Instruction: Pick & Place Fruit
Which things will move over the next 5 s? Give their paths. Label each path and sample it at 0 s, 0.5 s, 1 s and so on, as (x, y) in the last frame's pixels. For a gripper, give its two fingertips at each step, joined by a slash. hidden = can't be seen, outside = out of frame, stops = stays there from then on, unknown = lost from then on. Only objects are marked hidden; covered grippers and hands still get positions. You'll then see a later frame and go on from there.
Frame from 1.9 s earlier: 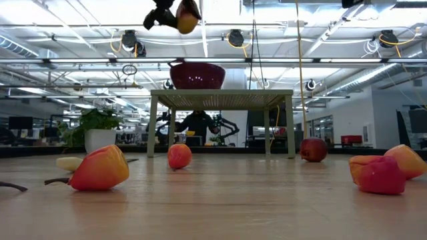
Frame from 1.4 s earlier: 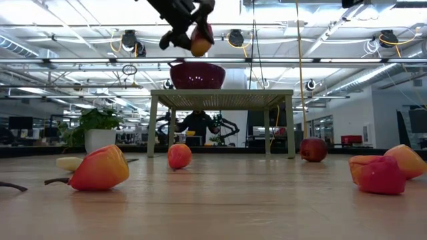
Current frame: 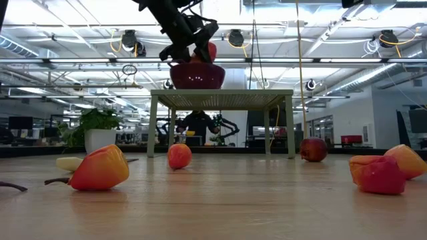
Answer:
robot's left gripper: (201, 71)/(212, 67) (201, 78)/(213, 74) (201, 79)/(214, 75) (200, 79)/(214, 74) (201, 78)/(215, 74) (201, 78)/(215, 73) (201, 76)/(219, 70) (187, 39)/(205, 25) (182, 0)/outside outside outside

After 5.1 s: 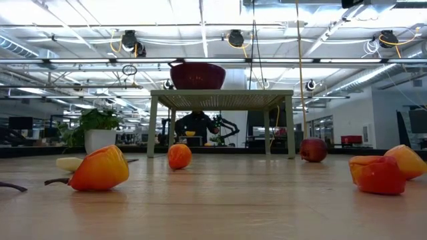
robot's left gripper: outside outside outside outside outside outside outside outside outside outside (114, 16)/outside

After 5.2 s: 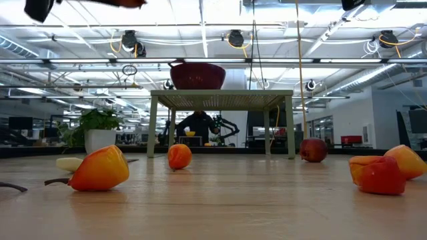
dark red pomegranate: (130, 0) hidden hidden (196, 14) hidden hidden hidden hidden hidden hidden hidden
robot's left gripper: outside outside (202, 6)/outside (190, 30)/(200, 23) (194, 55)/(202, 52) (194, 68)/(202, 67) (194, 72)/(202, 71) (195, 72)/(205, 71) (197, 40)/(208, 35) (198, 20)/(202, 16) (200, 7)/(200, 7)

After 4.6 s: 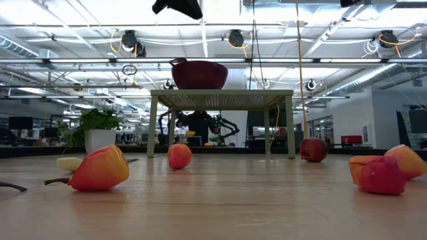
robot's left gripper: (200, 16)/(201, 15) (198, 8)/(198, 8) (192, 26)/(192, 26) (156, 33)/(156, 32) (133, 33)/(133, 33) (117, 42)/(116, 41) (113, 44)/(113, 44) stops
robot's right gripper: outside outside (325, 3)/(324, 4) (301, 48)/(301, 48) (302, 67)/(302, 67) (328, 68)/(328, 68) (386, 76)/(386, 77) (400, 77)/(399, 77) (420, 73)/(401, 80) outside/(414, 81) outside/(415, 81)

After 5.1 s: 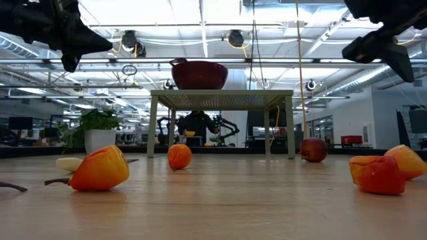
robot's right gripper: outside/(415, 81) outside/(415, 81) outside/(400, 85) outside/(389, 83) outside/(395, 90) outside/(408, 117) outside outside outside outside (415, 116)/(375, 124)

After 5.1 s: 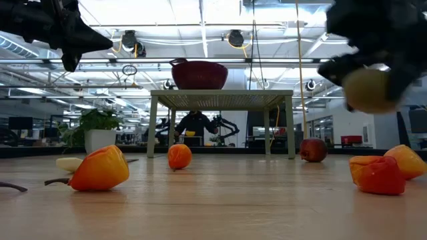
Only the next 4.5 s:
yellow oval fruit: (372, 91) (276, 29) (243, 1) (239, 5) (235, 19) (220, 28) (207, 50) (202, 57) stops
robot's right gripper: (387, 101)/(353, 110) (260, 18)/(255, 40) outside/(227, 5) outside/(227, 10) (227, 17)/(230, 24) (209, 29)/(213, 32) (198, 54)/(203, 55) (194, 60)/(200, 61) stops

